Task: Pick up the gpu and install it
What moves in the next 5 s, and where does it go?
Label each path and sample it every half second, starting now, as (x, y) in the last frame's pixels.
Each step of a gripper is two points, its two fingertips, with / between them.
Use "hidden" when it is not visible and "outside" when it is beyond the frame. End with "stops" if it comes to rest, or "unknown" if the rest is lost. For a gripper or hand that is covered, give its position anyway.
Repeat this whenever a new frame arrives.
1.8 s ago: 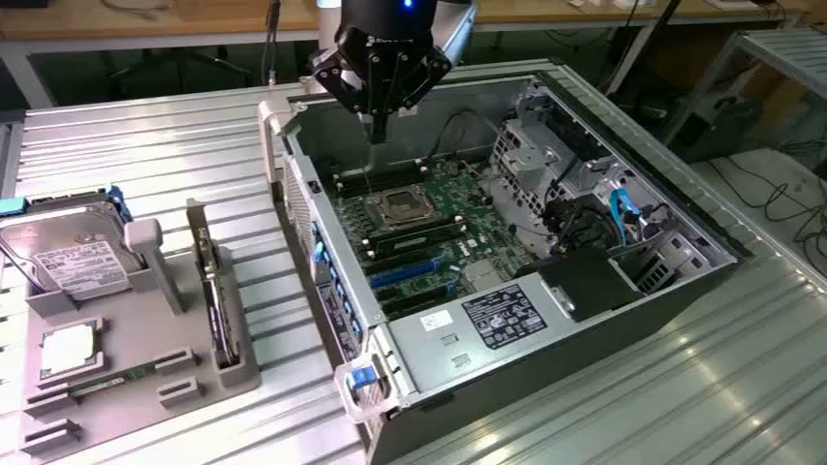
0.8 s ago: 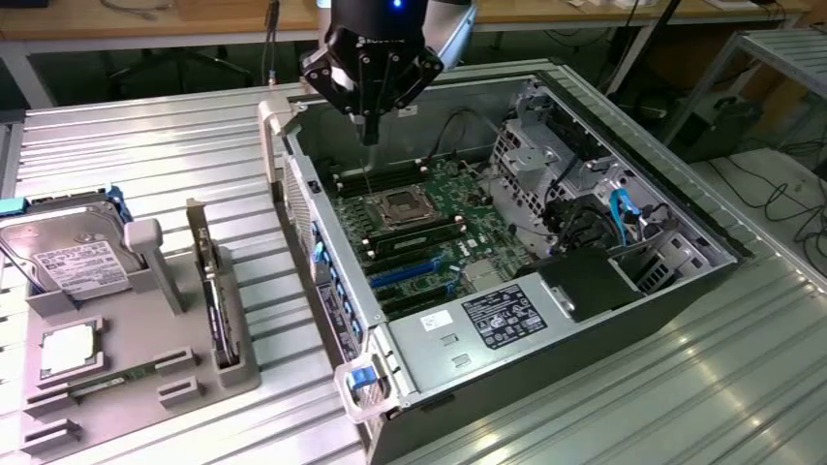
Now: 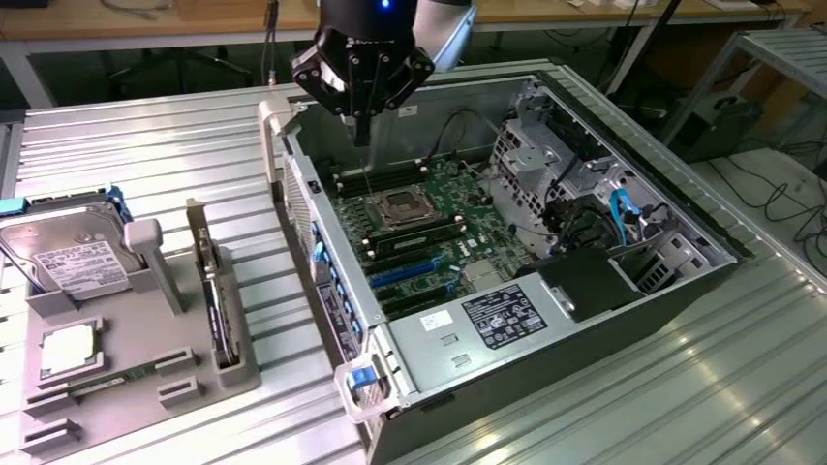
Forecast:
gripper: (359, 141)/(359, 141) (355, 141)/(354, 141) (351, 142)/(350, 142) (347, 143)/(347, 143) (344, 143)/(343, 143) (338, 144)/(338, 144) (334, 145)/(334, 145) (332, 146)/(331, 146) (329, 146)/(329, 146) (326, 147)/(326, 147) (323, 147)/(322, 147)

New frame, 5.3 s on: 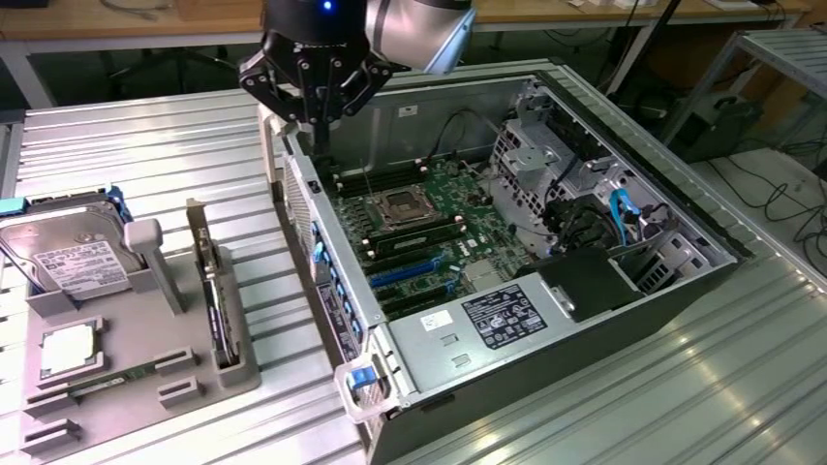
gripper: (321, 148)/(320, 148) (317, 148)/(316, 148) (312, 149)/(311, 149) (308, 150)/(307, 150) (303, 151)/(302, 151) (299, 152)/(298, 152) (295, 152)/(295, 152) (291, 153)/(290, 153) (286, 154)/(285, 154) (282, 155)/(282, 155) (279, 155)/(278, 155)

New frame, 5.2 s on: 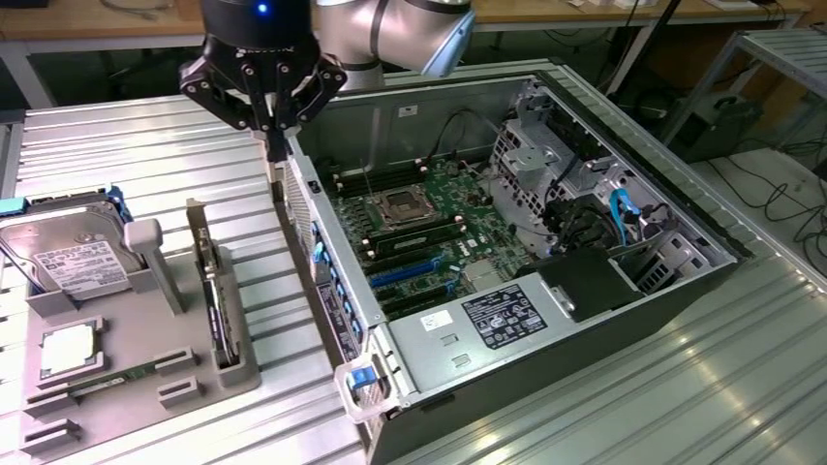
gripper: (278, 156)/(277, 156) (275, 156)/(274, 156) (272, 156)/(272, 157) (269, 157)/(268, 157) (265, 158)/(265, 158) (262, 158)/(261, 159) (258, 159)/(257, 159) (254, 160)/(254, 160) (250, 161)/(250, 161) (246, 161)/(246, 161) (242, 162)/(241, 162)

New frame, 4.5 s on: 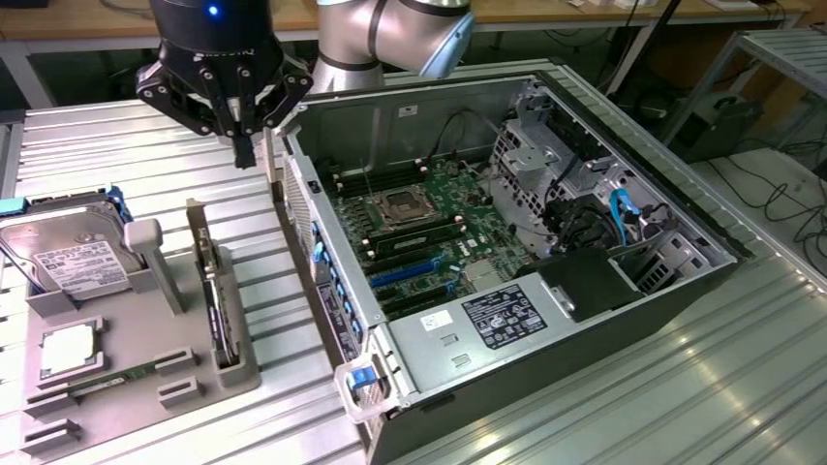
gripper: (246, 161)/(246, 161) (242, 162)/(241, 162) (237, 163)/(236, 163) (232, 164)/(231, 164) (227, 165)/(226, 165) (217, 168)/(216, 168) (208, 171)/(207, 171) (197, 174)/(197, 175) (191, 176)/(190, 176) (183, 178)/(183, 178) (172, 185)/(171, 185)

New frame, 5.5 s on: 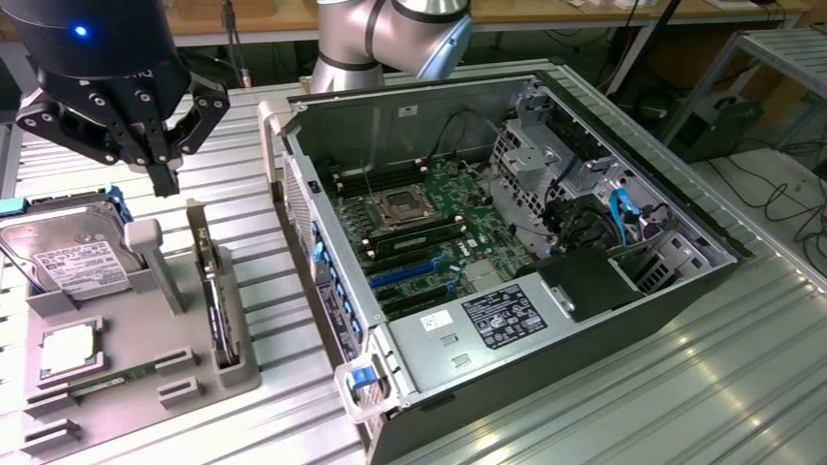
gripper: (170, 190)/(169, 190) (170, 191)/(169, 191) (170, 191)/(169, 191) (170, 191)/(169, 191) (170, 191)/(169, 191) (186, 188)/(153, 193) (197, 184)/(140, 194) (203, 184)/(130, 196) (204, 191)/(131, 205) (207, 200)/(135, 214) (209, 207)/(139, 221)

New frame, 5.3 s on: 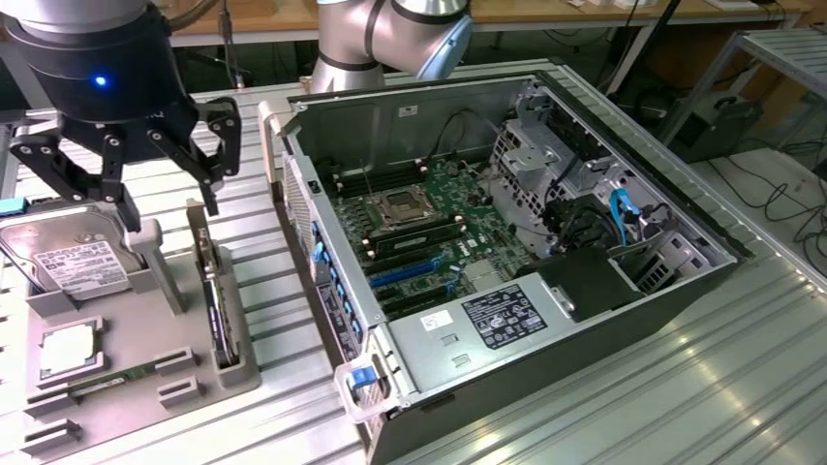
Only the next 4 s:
gripper: (210, 211)/(141, 225) (211, 216)/(143, 230) (213, 220)/(145, 234) (214, 224)/(147, 238) (214, 225)/(148, 239) (214, 225)/(148, 239) (215, 227)/(149, 241) (216, 231)/(150, 245) (217, 235)/(152, 249)

